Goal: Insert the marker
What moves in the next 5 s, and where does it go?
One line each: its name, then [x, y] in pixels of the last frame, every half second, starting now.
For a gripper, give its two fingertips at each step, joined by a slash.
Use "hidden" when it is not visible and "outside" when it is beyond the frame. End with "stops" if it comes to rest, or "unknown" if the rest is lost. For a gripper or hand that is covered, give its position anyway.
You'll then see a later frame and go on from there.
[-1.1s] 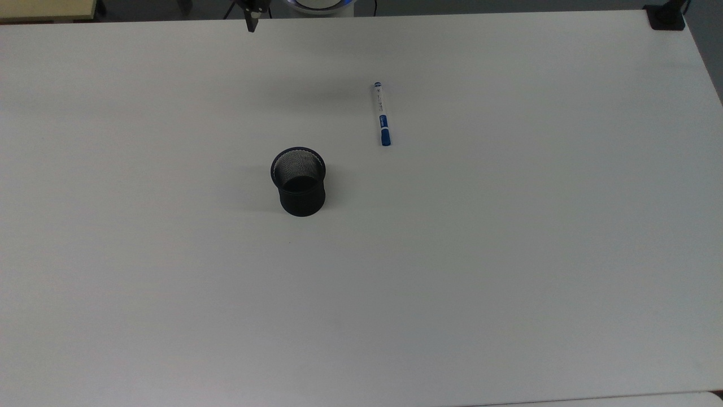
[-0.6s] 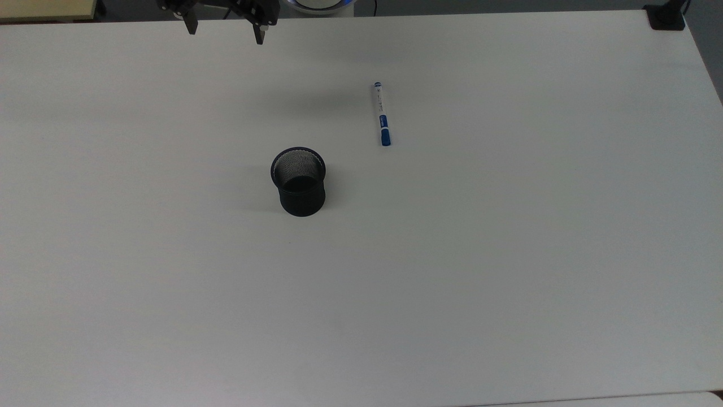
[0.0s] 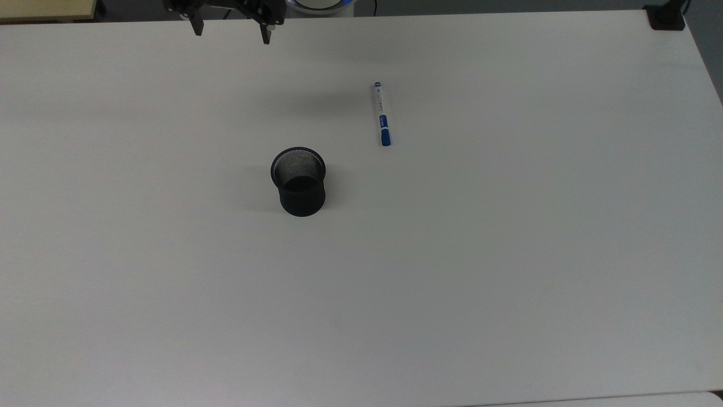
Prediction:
blue and white marker: [382, 114] [382, 114] [382, 114] hidden [382, 114] [383, 114] [390, 106] [370, 97] [325, 120] [298, 158] [293, 180]
gripper: [207, 34]/[267, 41] [297, 60]/[349, 54] [342, 107]/[381, 100] [375, 139]/[407, 133] [384, 140]/[409, 136] [391, 137]/[399, 136] [392, 135]/[400, 134] [372, 109]/[382, 108] [316, 137]/[328, 138] [286, 179]/[298, 180] [286, 199]/[297, 200]

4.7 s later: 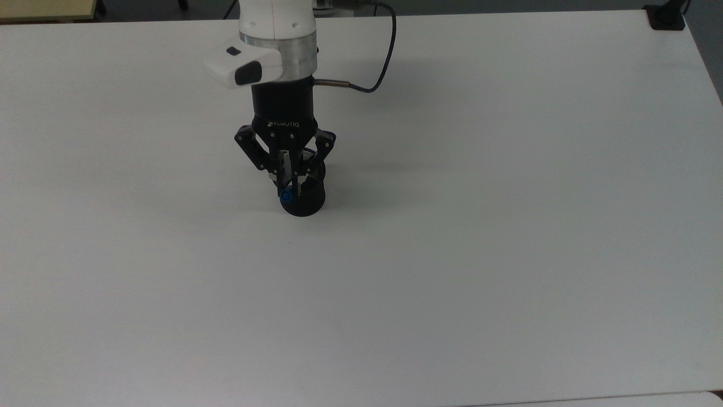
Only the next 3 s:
gripper: [285, 193]/[296, 194] [288, 201]/[298, 202] [274, 200]/[293, 201] [260, 189]/[299, 193] [260, 118]/[308, 126] [254, 51]/[313, 59] [243, 46]/[302, 53]

